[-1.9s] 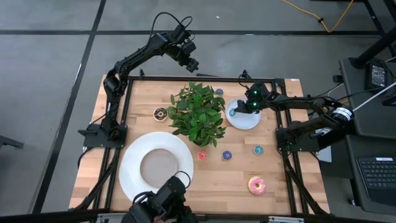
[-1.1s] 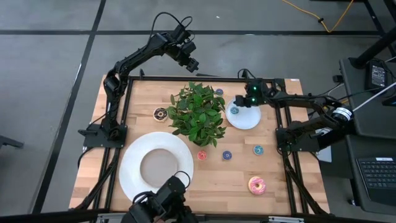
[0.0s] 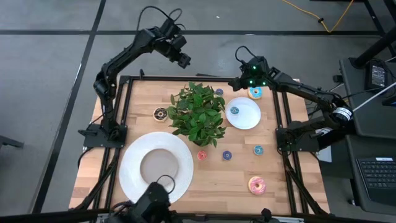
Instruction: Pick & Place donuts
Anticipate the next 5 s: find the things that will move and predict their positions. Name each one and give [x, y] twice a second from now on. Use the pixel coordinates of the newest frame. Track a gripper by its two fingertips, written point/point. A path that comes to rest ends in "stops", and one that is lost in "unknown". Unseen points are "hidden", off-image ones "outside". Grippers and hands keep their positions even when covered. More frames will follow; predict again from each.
robot's left gripper: [186, 61]/[189, 64] [172, 55]/[177, 58] [165, 60]/[171, 64] stops
robot's right gripper: [228, 83]/[230, 83] [228, 87]/[230, 86] [236, 88]/[240, 87] [255, 80]/[260, 81] [256, 83]/[263, 84] [255, 90]/[262, 90] [256, 88]/[263, 89] [256, 91]/[263, 92] [253, 91]/[260, 92] [246, 92]/[253, 93] [247, 90]/[254, 91]

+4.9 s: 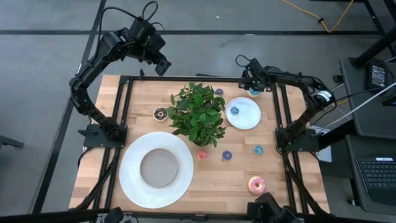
large blue frosted donut: [254, 91] [254, 87] [253, 84] [253, 80] [254, 57] [247, 55] [237, 55] [226, 59] [217, 64] [211, 62] [210, 59]
robot's left gripper: [165, 58]/[170, 64] [165, 58]/[170, 64] [165, 58]/[170, 64] [165, 58]/[170, 64] [166, 58]/[170, 64] [166, 58]/[171, 65] [170, 54]/[174, 61] [174, 52]/[179, 58] [184, 52]/[188, 58] [190, 50]/[194, 54] [193, 50]/[197, 52]
robot's right gripper: [247, 89]/[254, 90] [247, 93]/[253, 93] [249, 94]/[251, 94] [251, 82]/[252, 82] [254, 63]/[255, 63] [252, 57]/[252, 56] [241, 62]/[241, 62] [230, 66]/[230, 66] [221, 69]/[221, 68] [216, 68]/[216, 68] [215, 63]/[214, 63]

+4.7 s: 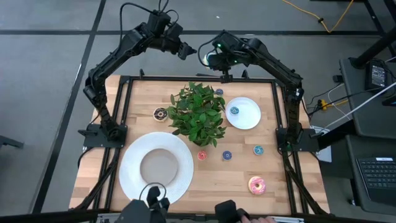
large blue frosted donut: [210, 59] [210, 59] [210, 59] [210, 58] [210, 58] [210, 58] [201, 57] [190, 56] [179, 56] [178, 61] [178, 67]
robot's left gripper: [191, 48]/[196, 51] [195, 50]/[199, 52] [198, 52]/[202, 54] [202, 55]/[206, 57] [205, 57]/[207, 58] [206, 57]/[206, 57] [201, 53]/[201, 53] [186, 52]/[186, 52] [173, 52]/[173, 52] [169, 61]/[169, 61] [168, 68]/[168, 68]
robot's right gripper: [216, 65]/[216, 64] [214, 63]/[214, 62] [214, 63]/[214, 62] [214, 63]/[214, 62] [214, 63]/[214, 62] [215, 63]/[215, 59] [221, 59]/[221, 49] [230, 52]/[233, 43] [231, 53]/[236, 44] stops

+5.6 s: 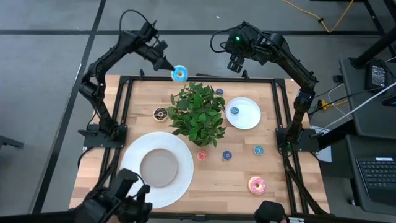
large blue frosted donut: [179, 74] [178, 90] [174, 93] [174, 94] [173, 94] [175, 98] [175, 99] [175, 99] [175, 99] [175, 98] [169, 99]
robot's left gripper: [175, 70]/[175, 70] [174, 86]/[174, 86] [169, 89]/[169, 89] [168, 90]/[168, 90] [168, 90]/[168, 90] [170, 94]/[170, 94] [170, 95]/[170, 95] [170, 95]/[170, 95] [170, 94]/[170, 94] [170, 93]/[170, 93] [164, 95]/[164, 95]
robot's right gripper: [233, 53]/[237, 44] [233, 53]/[237, 44] [222, 67]/[225, 59] [219, 76]/[222, 70] [227, 77]/[231, 72] [238, 84]/[244, 81] [247, 94]/[253, 93] [252, 98]/[258, 97] [255, 101]/[261, 100] [253, 104]/[258, 103] [253, 105]/[258, 103]

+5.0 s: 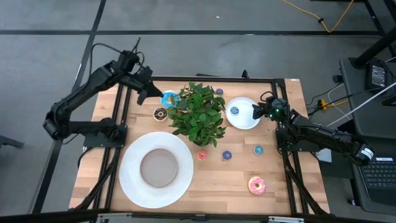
large blue frosted donut: [169, 99] [164, 106] [159, 112] [153, 118] [156, 127] [158, 136] [161, 148] [165, 160] [167, 164] stops
robot's left gripper: [164, 95]/[164, 95] [155, 105]/[155, 105] [147, 110]/[147, 110] [147, 118]/[147, 118] [149, 124]/[149, 124] [152, 134]/[152, 134] [155, 147]/[155, 147] [160, 161]/[160, 161] [162, 166]/[162, 166] [162, 169]/[163, 170] [162, 166]/[165, 168]

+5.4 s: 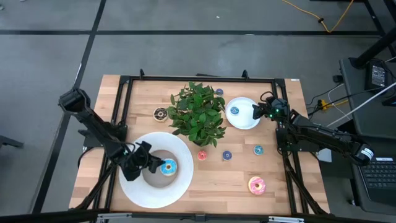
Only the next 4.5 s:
robot's left gripper: [162, 160]/[165, 162] [158, 155]/[161, 157] [159, 139]/[163, 140] [159, 120]/[164, 122] [156, 109]/[161, 110] [153, 111]/[159, 112] [156, 113]/[162, 114] [159, 114]/[160, 114] [160, 115]/[161, 115] [161, 110]/[162, 110]

